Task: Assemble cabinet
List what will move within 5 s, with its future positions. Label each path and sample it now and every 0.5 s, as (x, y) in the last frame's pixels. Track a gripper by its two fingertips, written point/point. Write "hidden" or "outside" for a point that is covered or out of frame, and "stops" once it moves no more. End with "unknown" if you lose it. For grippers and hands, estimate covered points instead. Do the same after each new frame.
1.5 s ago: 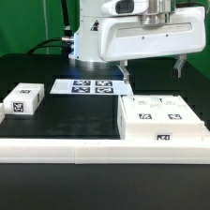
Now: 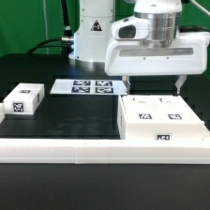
white cabinet body with doors: (157, 118) (157, 118) (157, 118) (157, 118) (157, 118) (157, 118) (156, 118) (157, 117) (157, 116) (156, 113) (156, 111)
gripper: (133, 95)/(171, 94) (130, 96)/(168, 95) (126, 108)/(164, 107) (126, 108)/(163, 107) (123, 112)/(161, 111) (123, 113)/(161, 111) (121, 114)/(160, 113) (144, 114)/(148, 114) (146, 114)/(146, 114) (145, 99)/(145, 99) (145, 100)/(145, 100)

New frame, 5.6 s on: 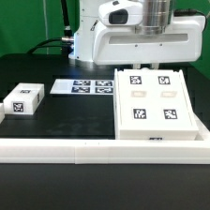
white cabinet body with doors: (152, 108) (147, 105) (145, 105) (145, 104) (148, 103) (148, 105) stops
gripper: (143, 83)/(143, 83) (138, 72)/(138, 72) (137, 74)/(138, 74) (137, 65)/(137, 65) (141, 64)/(141, 64) (143, 59)/(143, 59) (135, 54)/(146, 53) (119, 55)/(162, 53) (124, 61)/(165, 61) (122, 63)/(163, 62) (77, 70)/(116, 70)

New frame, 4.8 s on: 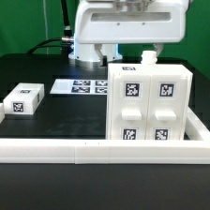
white rectangular cabinet top: (25, 98) (25, 98) (25, 98) (25, 98) (25, 98) (26, 98) (27, 98) (43, 81) (71, 47) (80, 37) (105, 26)
gripper: (98, 68)/(138, 67) (63, 70)/(102, 70) (24, 73)/(62, 72) (11, 80)/(48, 80) (8, 89)/(45, 88) (8, 93)/(45, 92) (14, 93)/(39, 92) (24, 82)/(50, 81) (58, 40)/(87, 40) (66, 32)/(97, 32) (83, 22)/(115, 22)

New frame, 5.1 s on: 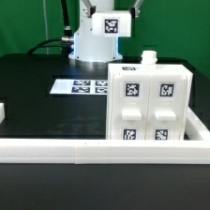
white cabinet body with doors: (148, 106) (148, 106) (148, 106) (148, 106) (148, 106) (149, 106) (149, 106) (149, 106) (146, 105) (144, 104) (151, 103)
white rectangular cabinet top: (112, 24) (135, 30) (147, 34) (149, 39) (151, 47) (153, 51) (154, 51) (153, 51) (147, 51) (148, 49) (156, 48)
gripper: (91, 19)/(124, 19) (122, 23)/(159, 24) (125, 26)/(162, 28) (128, 35)/(164, 36) (131, 36)/(168, 37) (132, 44)/(168, 46) (132, 44)/(168, 46) (132, 44)/(169, 46) (134, 43)/(170, 47) (142, 42)/(170, 49) (154, 41)/(171, 49)

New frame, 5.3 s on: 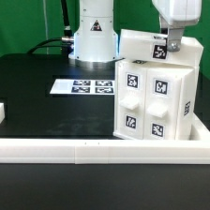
gripper: (166, 41)/(172, 49) (166, 36)/(179, 48) (169, 26)/(185, 35) (152, 32)/(202, 37) (149, 33)/(199, 30) (151, 35)/(189, 27) (162, 42)/(175, 31) (161, 52)/(167, 40) (158, 52)/(163, 43) (152, 51)/(169, 44) (144, 49)/(174, 46)

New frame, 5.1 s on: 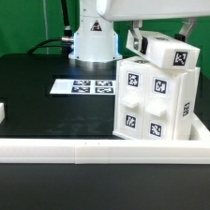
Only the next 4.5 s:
white cabinet body with doors: (156, 101) (157, 101) (161, 101) (168, 101) (174, 102) stops
white rectangular cabinet top: (162, 49) (163, 49) (163, 50) (170, 50) (178, 50) (181, 50) stops
gripper: (144, 49)/(175, 47) (143, 47)/(179, 48) (148, 46)/(183, 50) (155, 46)/(184, 50) (172, 46)/(186, 51) (176, 41)/(194, 46) (180, 36)/(200, 38) (172, 31)/outside (171, 37)/outside (182, 40)/(203, 32)

